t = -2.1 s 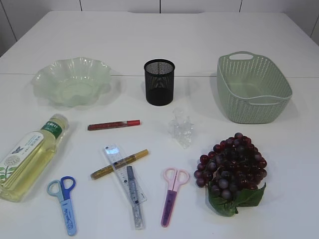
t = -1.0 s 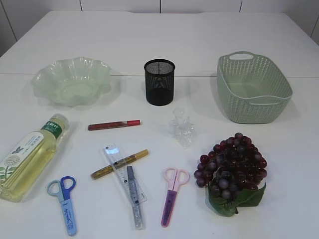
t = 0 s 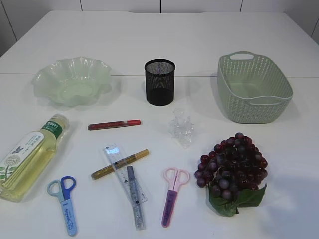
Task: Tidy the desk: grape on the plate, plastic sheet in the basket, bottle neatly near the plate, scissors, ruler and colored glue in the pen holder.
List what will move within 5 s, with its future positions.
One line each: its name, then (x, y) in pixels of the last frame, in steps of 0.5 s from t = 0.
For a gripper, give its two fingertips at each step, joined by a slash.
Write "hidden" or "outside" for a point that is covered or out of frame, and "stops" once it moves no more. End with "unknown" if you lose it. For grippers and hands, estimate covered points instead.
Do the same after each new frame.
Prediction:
bunch of dark red grapes: (231, 173) (231, 173) (231, 173) (231, 173) (231, 173) (232, 174) (233, 178) (235, 177) (238, 160) (241, 144) (224, 119)
robot's right gripper: outside (318, 175)/outside (270, 155)/(302, 156) (241, 150)/(268, 146) (234, 145)/(258, 139) (236, 159)/(259, 152) (235, 169)/(258, 162) (238, 167)/(249, 164) (238, 152)/(244, 151) (243, 125)/(250, 123) (241, 98)/(248, 97)

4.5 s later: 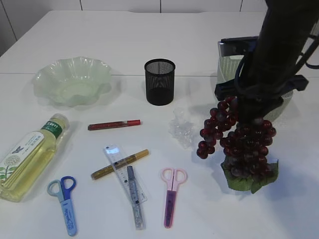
bunch of dark red grapes: (241, 143) (224, 118) (206, 92) (183, 75) (160, 57) (148, 36) (149, 32) (155, 29) (161, 27) (164, 25) (166, 25)
robot's left gripper: outside outside outside (32, 117)/(37, 122) (82, 104)/(91, 109) (127, 73)/(140, 79) (133, 43)/(151, 43) (165, 37)/(189, 37) (173, 36)/(181, 35) (175, 34)/(180, 34) (176, 35)/(181, 34)
robot's right gripper: (243, 124)/(250, 122) (241, 97)/(248, 96) (222, 73)/(230, 73) (181, 33)/(188, 37) outside/(157, 1) outside outside outside outside outside outside

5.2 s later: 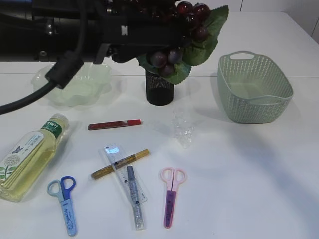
bunch of dark red grapes: (166, 25) (171, 32) (169, 45) (139, 70) (103, 96) (58, 94) (33, 60) (34, 41) (45, 48) (59, 59) (73, 70)
robot's left gripper: (177, 35)/(181, 35) (178, 39)/(182, 39) (176, 43)/(180, 43) (164, 62)/(168, 62) (119, 112)/(123, 114) (56, 96)/(60, 97) (19, 40)/(26, 41) (24, 27)/(29, 27) (48, 27)/(53, 28) (63, 39)/(68, 38) (74, 61)/(78, 61)
robot's right gripper: outside outside outside outside (190, 9)/(215, 18) (207, 37)/(233, 39) (220, 51)/(247, 50) (222, 55)/(249, 55) (223, 54)/(250, 52) stops

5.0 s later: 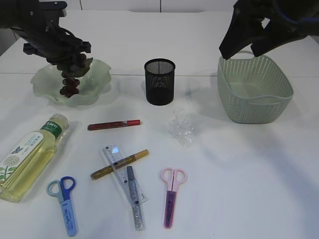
bunch of dark red grapes: (73, 70) (72, 73) (71, 77) (73, 79) (78, 78) (82, 78) stops
robot's left gripper: (74, 61)/(78, 61) (76, 71)/(80, 71) (70, 72)/(75, 72) (67, 76)/(82, 74) (65, 75)/(82, 72) (50, 66)/(70, 64) (56, 54)/(75, 51) (66, 31)/(85, 30) (33, 37)/(55, 37) (4, 2)/outside (4, 1)/outside
robot's right gripper: (225, 54)/(252, 52) (225, 54)/(252, 52) (225, 54)/(252, 52) (225, 54)/(252, 52) (225, 53)/(252, 52) (227, 55)/(255, 54) (220, 83)/(249, 84) (189, 92)/(216, 92) (174, 95)/(198, 93) (172, 118)/(193, 115) (171, 129)/(192, 125)

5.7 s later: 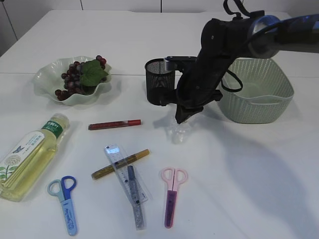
crumpled clear plastic sheet: (179, 129) (189, 99) (199, 68) (232, 46) (278, 41) (263, 61) (253, 76) (250, 80) (241, 84) stops
robot's left gripper: outside outside outside outside outside outside outside outside outside outside (8, 13)/(30, 10)
robot's right gripper: (179, 120)/(179, 120) (179, 108)/(180, 108) (188, 74)/(189, 74) (224, 31)/(224, 31) (292, 24)/(293, 24) (271, 48)/(271, 48) (253, 71)/(254, 71) (251, 70)/(256, 70) (243, 70)/(265, 72) (252, 37)/(276, 39) (284, 0)/(313, 7)

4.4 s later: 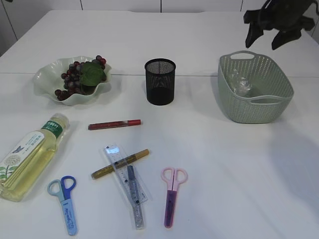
bottle of yellow drink: (30, 159) (30, 159) (30, 159) (30, 159) (30, 159) (30, 159) (30, 159) (30, 159) (30, 158) (30, 136) (16, 112)
robot's left gripper: outside (10, 3)/outside outside/(24, 68) (2, 99)/(32, 104) (15, 121)/(42, 124) (22, 141)/(48, 145) (25, 149)/(50, 153) (28, 154)/(52, 158) (31, 154)/(50, 157) (31, 134)/(51, 136) (11, 107)/(33, 108)
robot's right gripper: (249, 44)/(273, 46) outside/(309, 5) (308, 26)/outside (318, 77)/outside stops

